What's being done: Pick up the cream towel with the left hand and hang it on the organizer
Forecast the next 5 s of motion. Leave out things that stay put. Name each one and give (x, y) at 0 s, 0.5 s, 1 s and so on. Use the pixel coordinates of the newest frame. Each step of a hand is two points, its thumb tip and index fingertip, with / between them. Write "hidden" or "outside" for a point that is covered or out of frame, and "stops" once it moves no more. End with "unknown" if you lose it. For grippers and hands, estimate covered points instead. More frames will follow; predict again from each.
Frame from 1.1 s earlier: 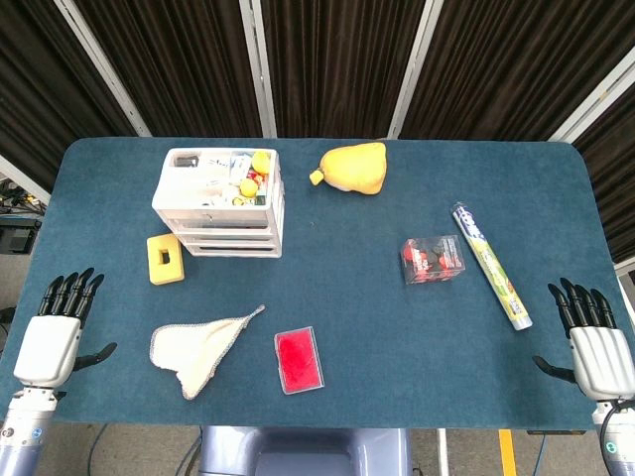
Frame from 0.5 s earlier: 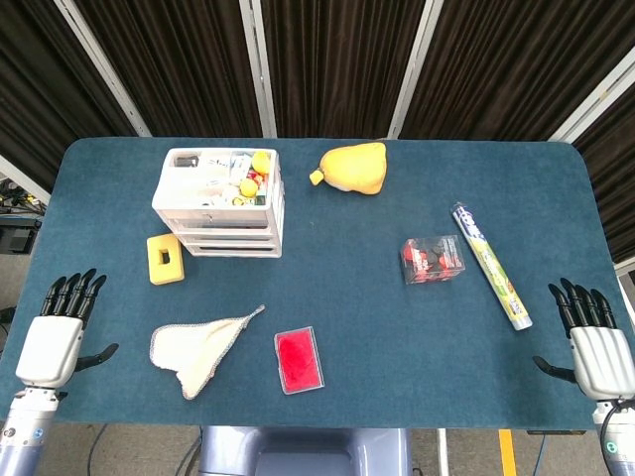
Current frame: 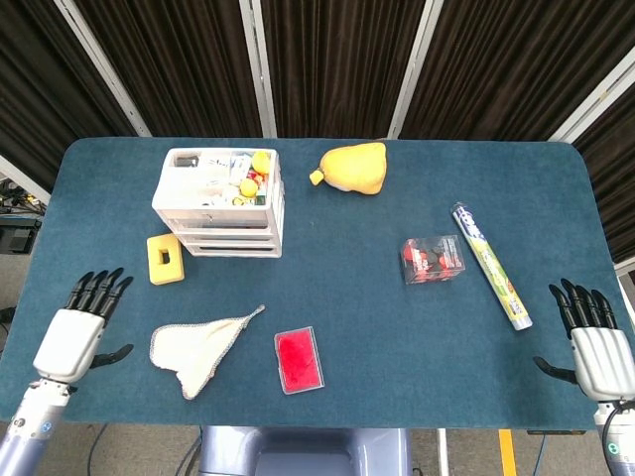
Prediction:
cream towel: (197, 349) (197, 349) (197, 349) (200, 354) (204, 361) (206, 316) (206, 291) (210, 281) (213, 277) (217, 276) (218, 275)
left hand: (132, 346)/(132, 278) (154, 350)/(189, 299) (164, 362)/(213, 323) (184, 364)/(222, 338) (205, 360)/(225, 348) (212, 324)/(227, 315) (212, 297)/(226, 288) (216, 288)/(230, 278) (220, 283)/(234, 273) (224, 282)/(238, 271) (225, 281)/(240, 270)

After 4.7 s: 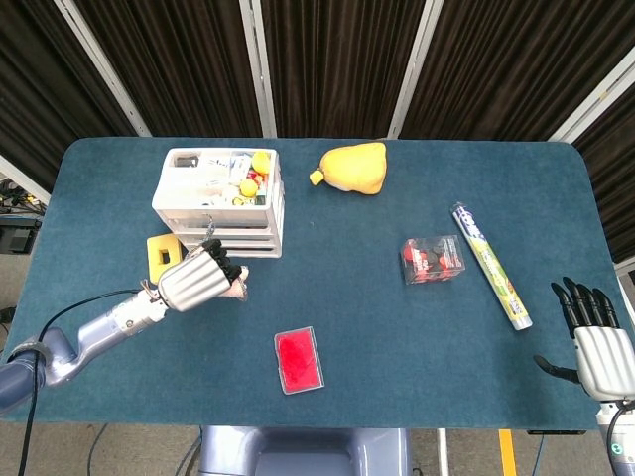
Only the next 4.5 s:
cream towel: (218, 276) (218, 275) (217, 274) (216, 273) (220, 275) (222, 276) (223, 289) (229, 290) stops
left hand: (225, 282)/(240, 271) (225, 281)/(239, 270) (224, 279)/(239, 268) (224, 279)/(238, 267) (228, 281)/(242, 270) (228, 284)/(245, 263) (227, 299)/(265, 262) (227, 315)/(270, 277) (216, 331)/(252, 289) (173, 343)/(179, 279)

